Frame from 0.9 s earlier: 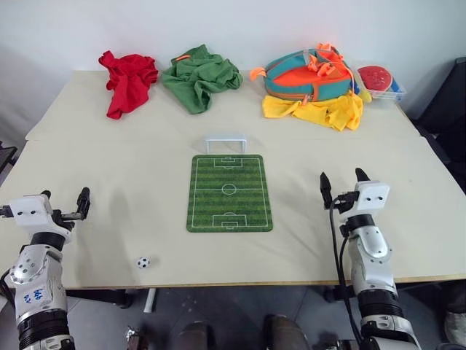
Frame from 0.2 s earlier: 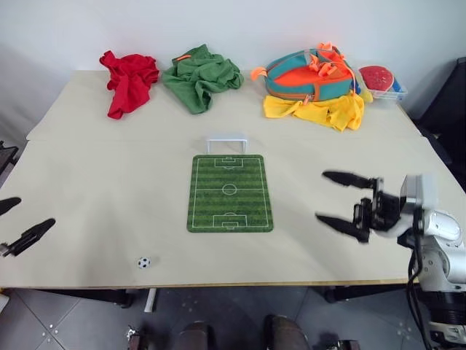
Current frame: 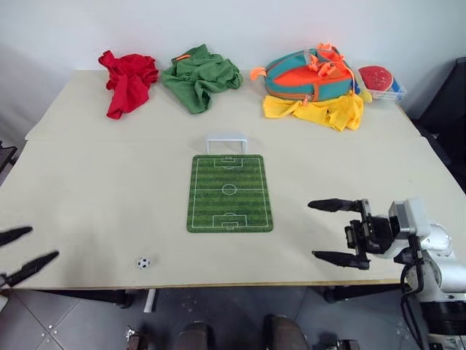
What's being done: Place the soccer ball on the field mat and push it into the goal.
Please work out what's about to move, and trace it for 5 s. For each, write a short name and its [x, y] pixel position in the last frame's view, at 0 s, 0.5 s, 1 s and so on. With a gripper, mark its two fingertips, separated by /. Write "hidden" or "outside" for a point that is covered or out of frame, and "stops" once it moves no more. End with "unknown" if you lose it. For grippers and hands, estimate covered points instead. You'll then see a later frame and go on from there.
small black and white soccer ball: [143, 262] [146, 261] [146, 261] [147, 258] [198, 229] [236, 212] [237, 217] [237, 217] [233, 218] [234, 218] [237, 216]
left gripper: [59, 253]/[33, 228] [110, 278]/[96, 243] [153, 272]/[141, 240] [160, 262]/[155, 249] [209, 234]/[206, 223] [246, 219]/[243, 208] [247, 224]/[245, 210] [248, 232]/[243, 202] [236, 224]/[230, 194] [238, 244]/[236, 235] [246, 227]/[244, 222]
right gripper: [312, 252]/[307, 205] [316, 256]/[314, 211] [315, 272]/[313, 225] [310, 278]/[310, 231] [318, 264]/[323, 219] [322, 253]/[333, 211] [319, 251]/[332, 208] [316, 249]/[330, 207] [316, 251]/[328, 209] [329, 251]/[340, 211] [329, 259]/[341, 219]

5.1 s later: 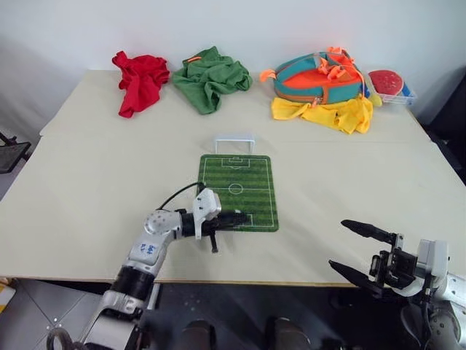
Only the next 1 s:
small black and white soccer ball: [237, 215] [229, 169] [220, 144]
left gripper: [249, 219]/[247, 215] [235, 166]/[232, 162] [143, 190]/[140, 186]
right gripper: [328, 261]/[341, 222] [323, 217]/[349, 191] [328, 203]/[357, 180]

